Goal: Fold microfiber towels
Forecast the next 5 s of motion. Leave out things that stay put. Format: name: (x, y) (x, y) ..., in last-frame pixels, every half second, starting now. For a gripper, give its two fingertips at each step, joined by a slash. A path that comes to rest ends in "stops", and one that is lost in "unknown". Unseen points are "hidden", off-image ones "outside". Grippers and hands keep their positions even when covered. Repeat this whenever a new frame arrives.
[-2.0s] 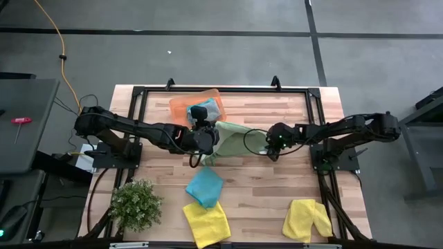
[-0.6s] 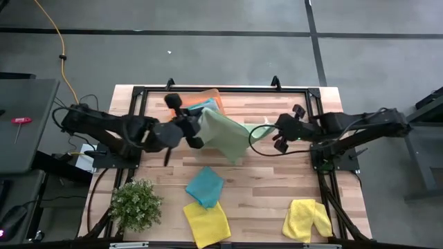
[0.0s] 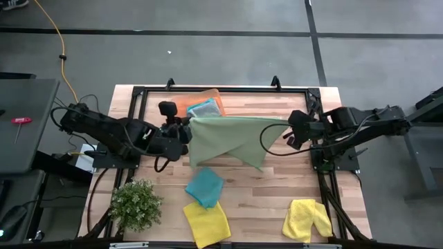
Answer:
light green microfiber towel: (236, 137) (242, 121) (237, 119) (239, 137) (242, 150) (245, 157) (244, 154) (244, 151) stops
robot's left gripper: (190, 116)/(190, 116) (192, 97)/(192, 97) (192, 111)/(192, 111) (196, 143)/(196, 143) (201, 170)/(201, 170) (207, 188)/(207, 188) (207, 169)/(207, 169) (208, 145)/(208, 145) (206, 143)/(206, 143) stops
robot's right gripper: (290, 120)/(290, 120) (299, 104)/(299, 104) (295, 108)/(295, 108) (288, 144)/(288, 144) (295, 170)/(295, 170) (297, 175)/(297, 175) (295, 156)/(295, 156) (294, 143)/(294, 143) (290, 142)/(290, 142) (287, 139)/(287, 139) (287, 139)/(287, 139)

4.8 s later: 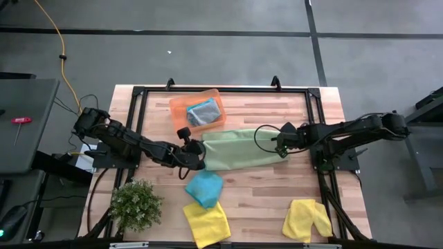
robot's left gripper: (204, 142)/(204, 142) (204, 142)/(204, 142) (204, 141)/(204, 142) (203, 140)/(204, 141) (207, 135)/(209, 141) (211, 130)/(214, 136) (210, 136)/(213, 142) (211, 134)/(215, 139) (210, 131)/(214, 136) stops
robot's right gripper: (287, 140)/(287, 140) (287, 138)/(287, 138) (287, 136)/(287, 136) (287, 136)/(287, 136) (285, 133)/(290, 129) stops

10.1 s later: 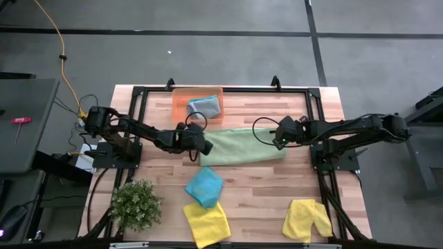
light green microfiber towel: (242, 146) (240, 146) (239, 146) (239, 147) (238, 147) (236, 147) stops
robot's left gripper: (203, 134)/(203, 134) (196, 133)/(199, 136) (215, 146)/(217, 153) (206, 164)/(207, 170) (203, 160)/(203, 166) (197, 156)/(197, 162) (199, 152)/(199, 158) (195, 138)/(196, 144) (195, 125)/(196, 131) (205, 150)/(205, 155) (197, 167)/(197, 172)
robot's right gripper: (281, 132)/(287, 128) (281, 132)/(288, 127) (279, 136)/(284, 129) (276, 139)/(281, 133) (276, 138)/(281, 132) (276, 138)/(280, 132) (275, 138)/(280, 131) (275, 138)/(280, 131) (275, 138)/(280, 131) (271, 145)/(275, 138) (267, 146)/(271, 139)

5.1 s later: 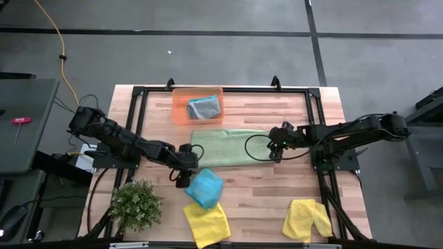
robot's left gripper: (196, 168)/(196, 173) (198, 169)/(197, 174) (193, 164)/(193, 169) (194, 163)/(194, 168) (193, 163)/(193, 168) (193, 165)/(193, 166) (193, 165)/(193, 165) (192, 164)/(192, 164) (191, 164)/(191, 164) (188, 170)/(188, 170) (185, 156)/(185, 156)
robot's right gripper: (267, 146)/(271, 139) (267, 146)/(270, 139) (267, 146)/(270, 139) (267, 146)/(270, 139) (267, 146)/(270, 139) (269, 147)/(271, 140) (271, 163)/(273, 155) (272, 166)/(273, 158) (271, 170)/(271, 164) (269, 171)/(269, 171) (265, 157)/(265, 157)

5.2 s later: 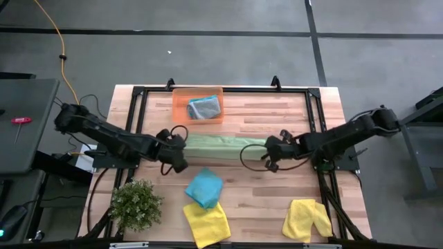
robot's left gripper: (183, 149)/(183, 149) (187, 141)/(187, 141) (187, 136)/(187, 136) (187, 133)/(189, 135) (188, 122)/(193, 128) (201, 135)/(204, 142) stops
robot's right gripper: (267, 150)/(267, 150) (268, 142)/(268, 142) (267, 137)/(267, 137) (267, 136)/(269, 135) (268, 136)/(275, 128) (268, 143)/(275, 137) (265, 139)/(266, 139) (265, 147)/(265, 147) (261, 145)/(261, 145) (260, 152)/(260, 152) (259, 150)/(259, 150)

